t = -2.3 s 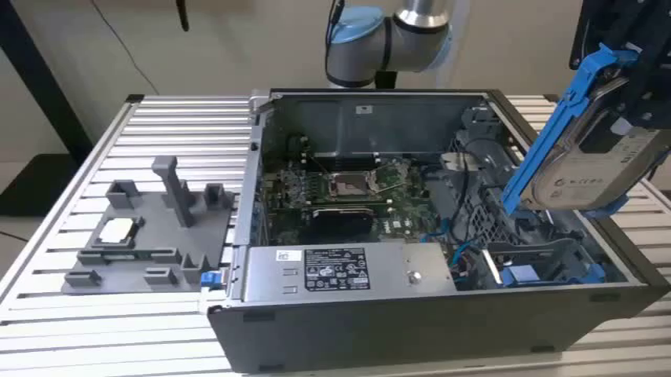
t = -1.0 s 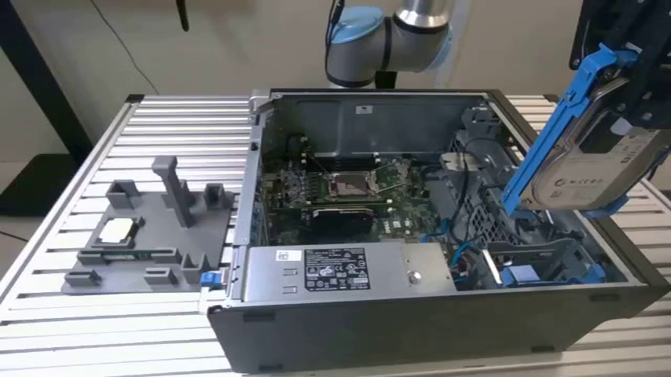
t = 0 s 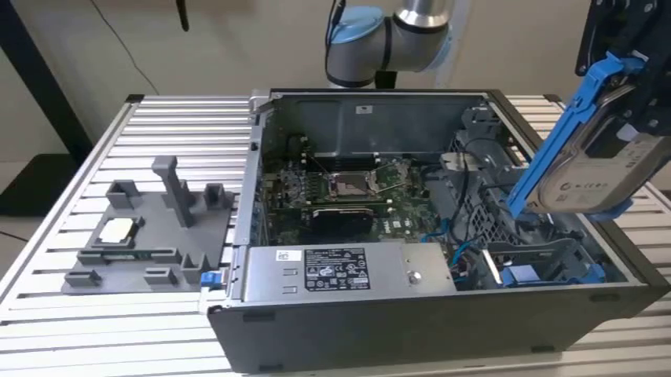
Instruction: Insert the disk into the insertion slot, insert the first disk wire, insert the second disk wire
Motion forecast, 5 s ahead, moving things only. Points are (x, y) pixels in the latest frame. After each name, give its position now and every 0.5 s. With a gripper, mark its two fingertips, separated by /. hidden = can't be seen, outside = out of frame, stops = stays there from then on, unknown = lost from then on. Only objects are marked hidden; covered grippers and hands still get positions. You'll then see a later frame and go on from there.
hard disk in blue caddy: (599, 147) (601, 153) (604, 160) (603, 168) (598, 175) (591, 184) (585, 192) (578, 199) (572, 206) (567, 213) (562, 217)
gripper: (580, 137)/(598, 154) (587, 143)/(604, 160) (586, 150)/(603, 167) (581, 159)/(598, 176) (577, 166)/(593, 183) (572, 173)/(587, 190) (565, 181)/(579, 198) (559, 188)/(574, 205) (556, 195)/(569, 212) (551, 201)/(564, 218) (545, 206)/(558, 223)

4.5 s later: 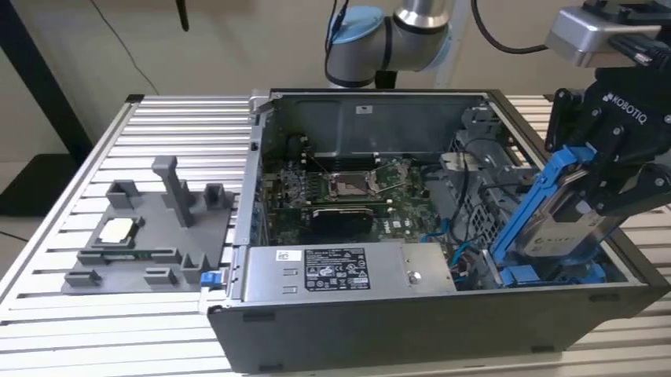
hard disk in blue caddy: (567, 213) (562, 217) (556, 221) (550, 227) (533, 264) stops
gripper: (551, 201)/(564, 218) (545, 206)/(558, 223) (536, 206)/(548, 223) (535, 207)/(547, 224) (538, 198)/(554, 220) (534, 189)/(550, 210) (529, 182)/(544, 202) (528, 181)/(543, 200) (529, 178)/(544, 198) (527, 179)/(541, 199) (524, 178)/(538, 197)

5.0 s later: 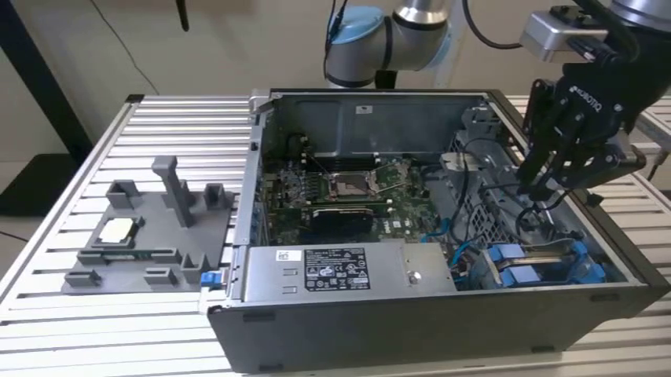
black disk cable: (503, 188) (503, 188) (504, 189) (505, 189) (506, 189) (507, 190) (514, 191) (521, 192) (527, 194) (529, 197) (531, 199)
gripper: (524, 178)/(538, 197) (524, 178)/(533, 191) (525, 180)/(530, 188) (526, 181)/(529, 187) (529, 186)/(532, 192) (533, 190)/(537, 196) (541, 194)/(546, 199) (551, 200)/(556, 206) (555, 211)/(560, 217) (557, 218)/(561, 224) (558, 223)/(563, 229)

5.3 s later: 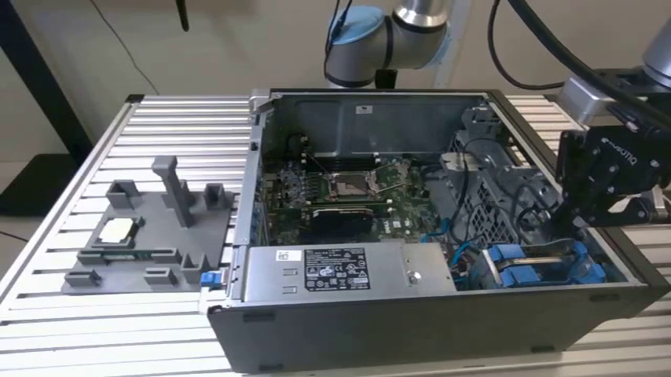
gripper: (560, 226)/(564, 232) (559, 230)/(564, 237) (559, 233)/(563, 239) (558, 235)/(563, 241) (558, 237)/(562, 243) (556, 238)/(561, 245) (553, 241)/(558, 248) (559, 229)/(568, 241) (569, 216)/(578, 228) (571, 207)/(580, 219) (566, 199)/(575, 211)

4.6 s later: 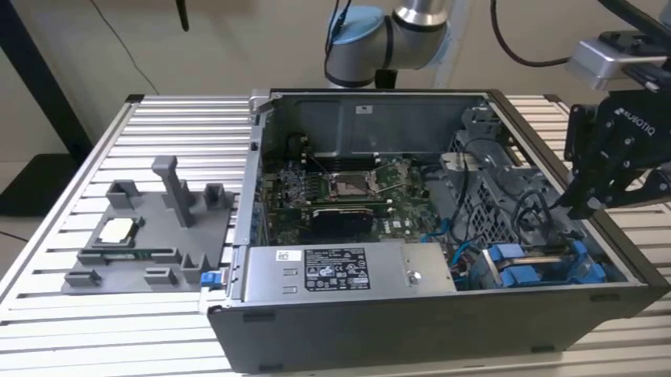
gripper: (570, 206)/(579, 217) (565, 198)/(574, 209) (568, 195)/(577, 206) (573, 194)/(582, 204) (579, 192)/(588, 203) (589, 191)/(598, 201) (600, 191)/(610, 201) (596, 191)/(606, 202) (592, 192)/(601, 202) (593, 195)/(596, 199) (593, 195)/(596, 199)

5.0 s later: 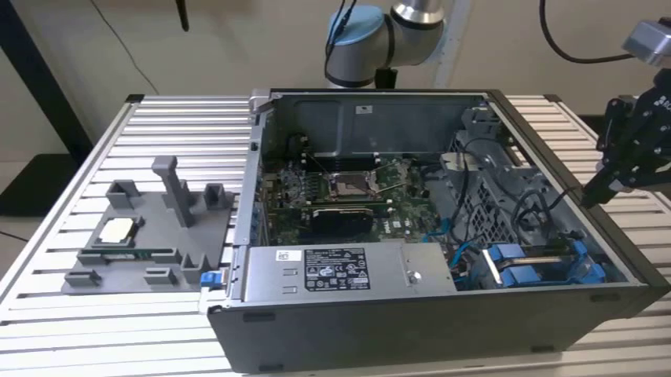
black disk cable with plug: (554, 204) (554, 204) (554, 205) (552, 206) (550, 206) (549, 206) (547, 205) (546, 203) (544, 201) (543, 200) (540, 196)
gripper: (593, 195)/(596, 199) (590, 192)/(598, 202) (587, 194)/(593, 202) (585, 199)/(588, 203) (584, 202)/(587, 206) (583, 204)/(585, 208) (581, 203)/(584, 207) (578, 198)/(583, 208) (575, 197)/(579, 204) (574, 195)/(576, 199) (573, 188)/(574, 192)

